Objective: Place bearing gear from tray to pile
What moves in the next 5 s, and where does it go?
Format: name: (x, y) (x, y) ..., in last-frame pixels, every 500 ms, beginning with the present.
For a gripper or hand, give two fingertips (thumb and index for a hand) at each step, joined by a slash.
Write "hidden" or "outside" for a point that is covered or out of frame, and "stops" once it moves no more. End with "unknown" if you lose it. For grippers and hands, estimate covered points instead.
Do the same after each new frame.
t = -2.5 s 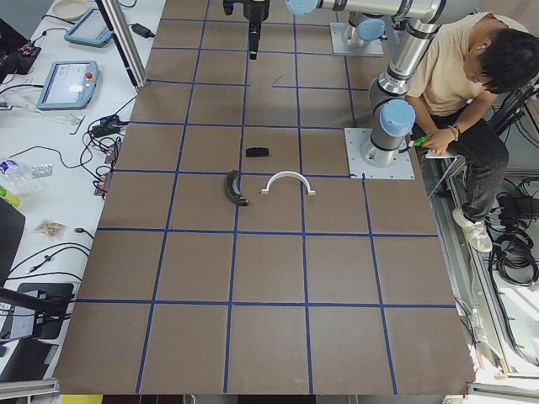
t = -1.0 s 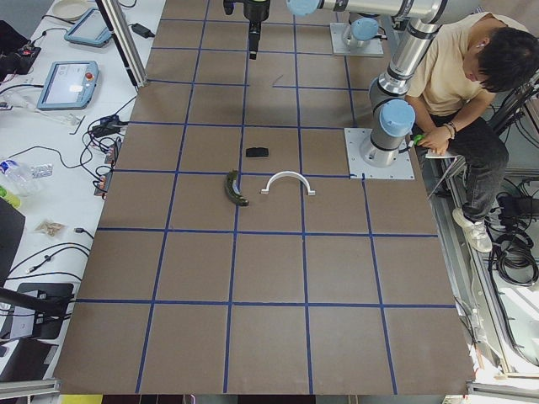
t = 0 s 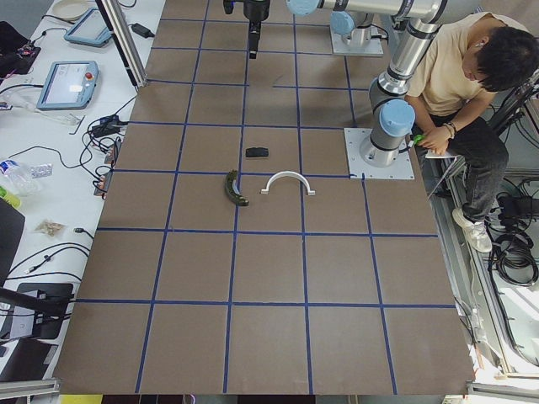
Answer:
hand on the right: (424, 135)/(419, 142) (423, 133)/(419, 142) (423, 132)/(419, 141) (423, 131)/(419, 140) (423, 131)/(419, 140) (424, 132)/(420, 140) (429, 133)/(423, 141) (433, 134)/(428, 142) (439, 133)/(433, 142) (444, 133)/(438, 142) (447, 133)/(441, 143)

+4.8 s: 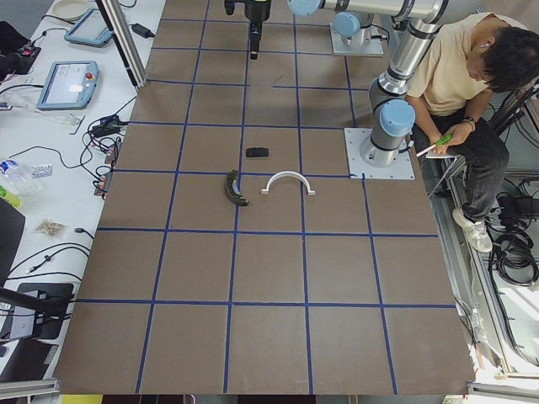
small black bearing gear: hidden hidden hidden (246, 59) (252, 77) (255, 85) stops
robot's left gripper: (254, 59)/(255, 43) (254, 59)/(255, 43) (254, 60)/(255, 43) (254, 60)/(255, 43) (254, 60)/(255, 43) (253, 60)/(255, 43) (254, 61)/(255, 44) (254, 73)/(254, 56) (253, 82)/(252, 66) (258, 93)/(259, 79) (260, 97)/(261, 83)
robot's right gripper: outside (239, 10)/(239, 8) (238, 38)/(239, 36) (247, 65)/(248, 62) (252, 84)/(253, 81) (253, 88)/(256, 81) (244, 70)/(248, 60) (239, 39)/(242, 30) (249, 12)/(249, 4) outside outside

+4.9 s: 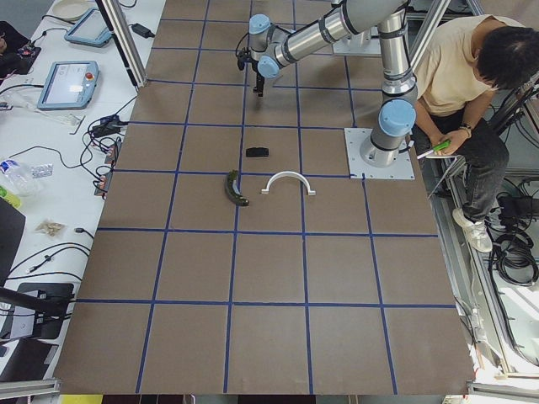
small black bearing gear: (255, 88) hidden hidden (254, 90) (251, 96) (258, 120) (265, 144) (269, 160) stops
robot's left gripper: (260, 97)/(262, 83) (257, 97)/(258, 83) (256, 96)/(257, 85) (255, 91)/(255, 87) (250, 100)/(250, 96) (254, 130)/(254, 126) (264, 158)/(265, 153) (270, 163)/(270, 156) (266, 161)/(267, 144) (260, 141)/(263, 124) (263, 103)/(264, 86)
robot's right gripper: outside outside outside outside outside outside outside outside outside (244, 11)/(244, 8) (239, 35)/(240, 32)

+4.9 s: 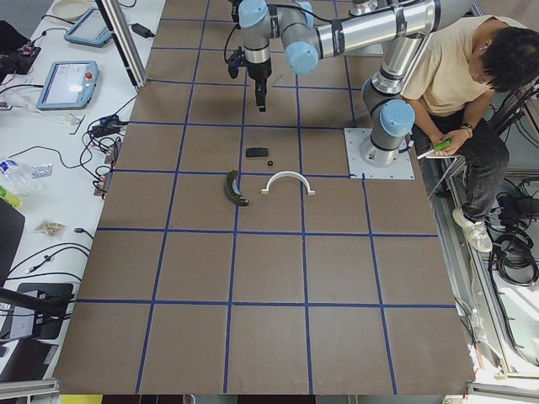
small black bearing gear: hidden (242, 56) (246, 72) (251, 90) (252, 91) (252, 91) (252, 91) (252, 91) (250, 90) (246, 88) (243, 90)
hand on the right: (446, 137)/(440, 147) (447, 137)/(441, 147) (448, 138)/(444, 148) (450, 138)/(446, 150) (450, 138)/(446, 150) (448, 136)/(443, 147) (446, 135)/(440, 144) (448, 140)/(446, 150) (450, 144)/(451, 155) stops
robot's left gripper: (263, 110)/(264, 93) (267, 67)/(269, 52) (270, 62)/(273, 47) (270, 63)/(273, 48) (266, 71)/(269, 55) (253, 89)/(256, 74) (251, 92)/(254, 79) (251, 95)/(254, 83) (251, 95)/(253, 86) (250, 91)/(251, 88) (243, 90)/(243, 86)
robot's right gripper: (240, 31)/(240, 29) (242, 57)/(243, 54) (249, 82)/(251, 80) (251, 93)/(254, 88) (241, 75)/(249, 66) (240, 37)/(246, 28) (255, 6)/outside outside stops

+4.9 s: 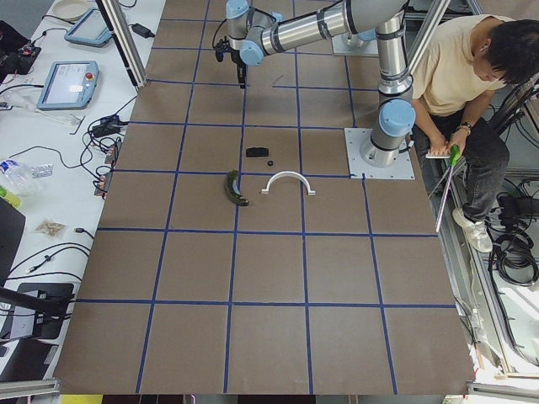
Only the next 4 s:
small black bearing gear: (243, 86) (248, 115) (253, 144) (258, 154) (263, 160) stops
hand on the left: (446, 146)/(445, 155) (468, 116)/(470, 122) (490, 87)/(495, 89) (479, 102)/(479, 108) (460, 128)/(454, 139) (451, 135)/(444, 148) (448, 132)/(443, 143) (452, 131)/(448, 141) (484, 147)/(483, 157)
hand on the right: (451, 144)/(454, 156) (450, 144)/(452, 156) (448, 145)/(451, 156) (449, 144)/(451, 155) (450, 143)/(451, 155) (451, 143)/(452, 155) (452, 144)/(455, 155) (451, 145)/(455, 155) (438, 145)/(439, 154)
robot's left gripper: (243, 88)/(243, 85) (246, 109)/(246, 105) (255, 150)/(256, 146) (256, 159)/(257, 155) (256, 161)/(258, 154) (254, 163)/(258, 146) (249, 130)/(252, 113) (246, 68)/(249, 53) (250, 59)/(253, 43)

